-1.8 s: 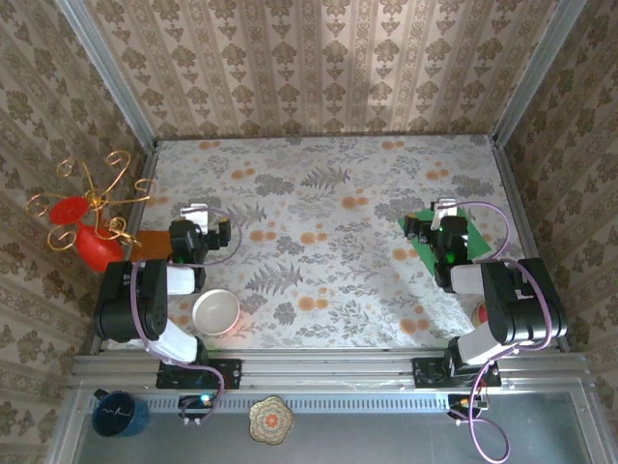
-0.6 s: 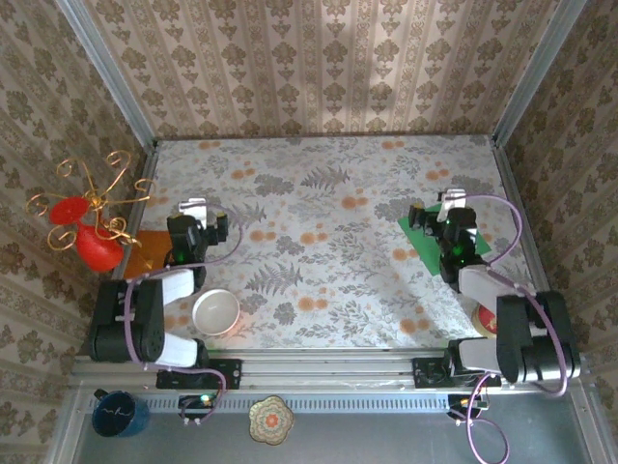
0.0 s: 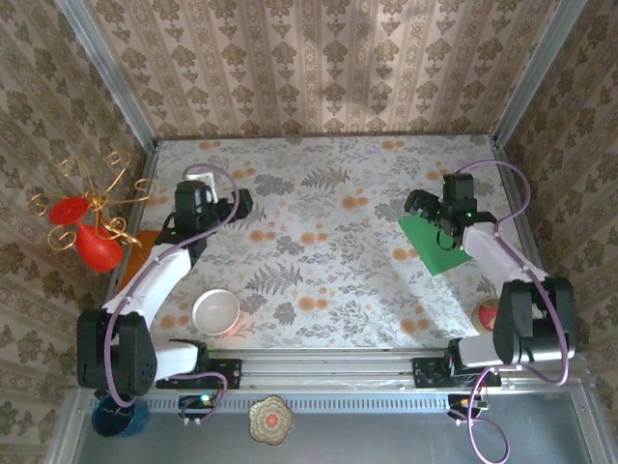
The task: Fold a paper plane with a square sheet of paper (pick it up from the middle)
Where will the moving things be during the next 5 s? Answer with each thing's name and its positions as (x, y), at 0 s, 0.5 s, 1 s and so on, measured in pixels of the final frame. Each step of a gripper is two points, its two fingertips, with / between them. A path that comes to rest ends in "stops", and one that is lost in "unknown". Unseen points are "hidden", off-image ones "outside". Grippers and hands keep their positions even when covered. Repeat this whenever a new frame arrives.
green square paper sheet: (442, 237) (442, 237) (440, 239) (376, 243) (370, 243) (362, 247) (354, 259) (348, 267) (346, 268) (345, 267) (340, 265)
robot's left gripper: (213, 201)/(245, 194) (275, 214)/(304, 213) (282, 219)/(311, 218) (283, 220)/(311, 216) (291, 228)/(316, 221) (312, 242)/(336, 234) (320, 248)/(339, 240) (322, 259)/(341, 252) stops
robot's right gripper: (416, 201)/(447, 214) (422, 225)/(451, 241) (415, 239)/(441, 257) (354, 241)/(376, 260) (372, 212)/(394, 225) (370, 225)/(393, 235) (363, 244)/(380, 263) (369, 257)/(385, 266) (368, 259)/(381, 264) (362, 259)/(375, 264) (354, 260)/(364, 265)

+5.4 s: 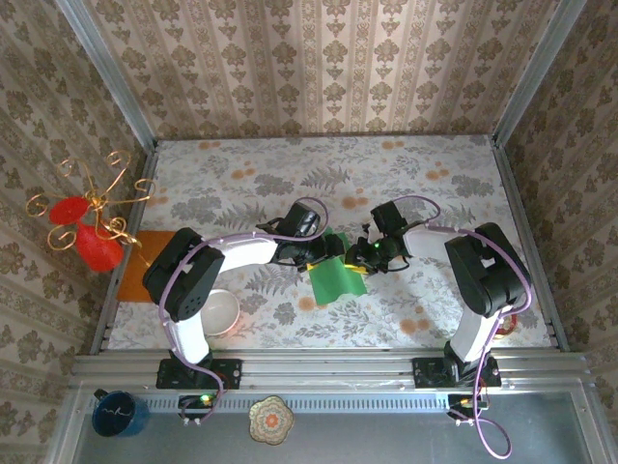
green square paper sheet: (334, 266) (334, 267) (323, 228) (323, 215) (321, 219) (326, 220) (346, 216) (342, 244) (335, 247) (339, 249) (343, 250)
robot's left gripper: (318, 262)/(341, 253) (321, 260)/(330, 256) (313, 210)/(318, 207) (315, 208)/(319, 204) (312, 216)/(316, 213) (309, 219)/(316, 213) (261, 223)/(283, 208) (257, 231)/(280, 216) (277, 247)/(300, 235) (308, 251)/(328, 244) (325, 248)/(341, 244)
robot's right gripper: (347, 264)/(353, 268) (351, 263)/(360, 268) (347, 221)/(361, 233) (330, 212)/(340, 221) (330, 210)/(335, 215) (334, 215)/(335, 215) (364, 199)/(364, 199) (334, 221)/(335, 221) (333, 236)/(334, 236) (348, 242)/(348, 242) (355, 244)/(356, 244)

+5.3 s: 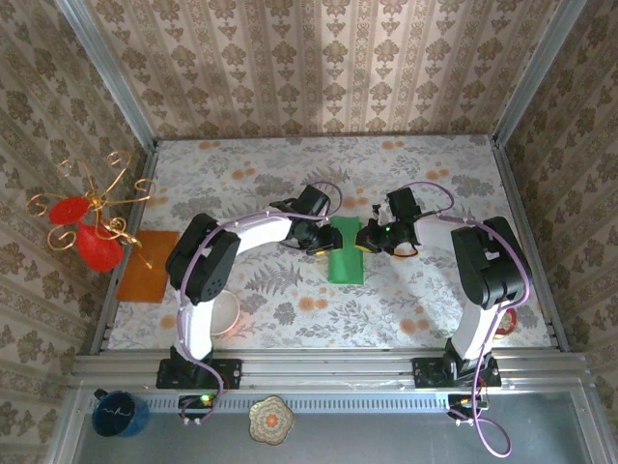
robot's right gripper: (356, 243)/(357, 244) (362, 239)/(369, 243) (373, 238)/(381, 243) (372, 240)/(379, 244) (372, 239)/(379, 244) (372, 241)/(379, 245) (371, 243)/(378, 248) (365, 245)/(371, 248) (353, 249)/(355, 251) (354, 255)/(355, 255) (354, 256)/(354, 256)

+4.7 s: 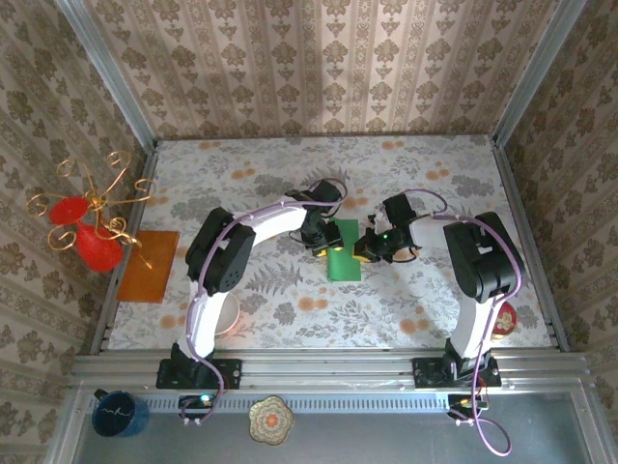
green square paper sheet: (344, 250) (337, 252) (333, 252) stops
robot's left gripper: (326, 255)/(337, 252) (308, 232)/(321, 227) (336, 251)/(337, 251) (335, 254)/(335, 254) (323, 258)/(324, 258) (314, 245)/(314, 245) (327, 247)/(327, 247) (316, 237)/(317, 236) (324, 233)/(324, 233) (308, 220)/(308, 220) (327, 230)/(327, 230)
robot's right gripper: (355, 255)/(356, 255) (346, 257)/(346, 258) stops

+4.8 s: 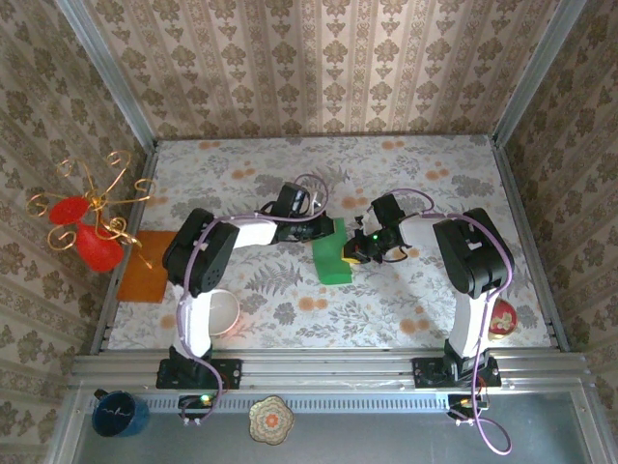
robot's left gripper: (334, 229)/(335, 229) (304, 218)/(305, 218) (340, 237)/(340, 237) (330, 266)/(331, 266) (309, 268)/(310, 268) (326, 263)/(327, 263) (313, 271)/(313, 271) (332, 274)/(332, 274) (318, 287)/(319, 287) (315, 261)/(318, 259) (319, 251)/(327, 246)
robot's right gripper: (345, 260)/(346, 260) (346, 260)/(346, 260) (345, 260)/(346, 260) (346, 260)/(346, 260) (346, 260)/(346, 260) (346, 260)/(346, 261) (346, 261)/(346, 261) (346, 261)/(346, 261) (346, 260)/(346, 261) (344, 257)/(344, 257) (351, 251)/(360, 256)

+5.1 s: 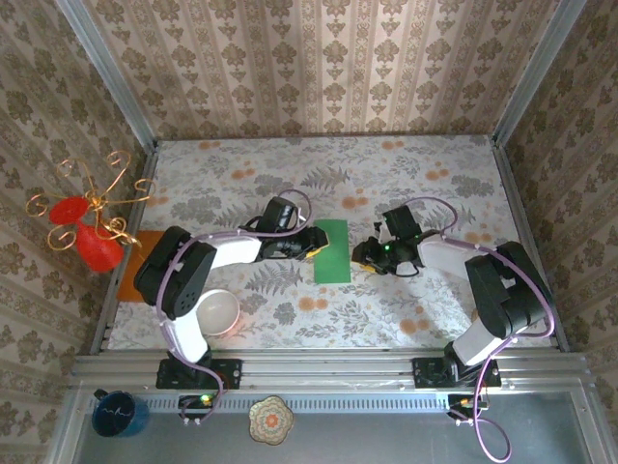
robot's left gripper: (320, 248)/(328, 243) (317, 243)/(326, 237) (317, 244)/(324, 238) (317, 244)/(323, 239) (317, 245)/(323, 239) (317, 245)/(323, 240) (317, 245)/(323, 240) (320, 244)/(326, 239) (321, 243)/(327, 238) (324, 233)/(331, 230) (317, 237)/(322, 234)
robot's right gripper: (354, 259)/(363, 264) (353, 269)/(362, 274) (349, 271)/(356, 276) (350, 272)/(356, 276) (350, 275)/(357, 278) (347, 274)/(353, 277) (347, 271)/(352, 273) (351, 268)/(352, 269) (353, 274)/(353, 274) (351, 278)/(352, 278) (348, 272)/(348, 272)

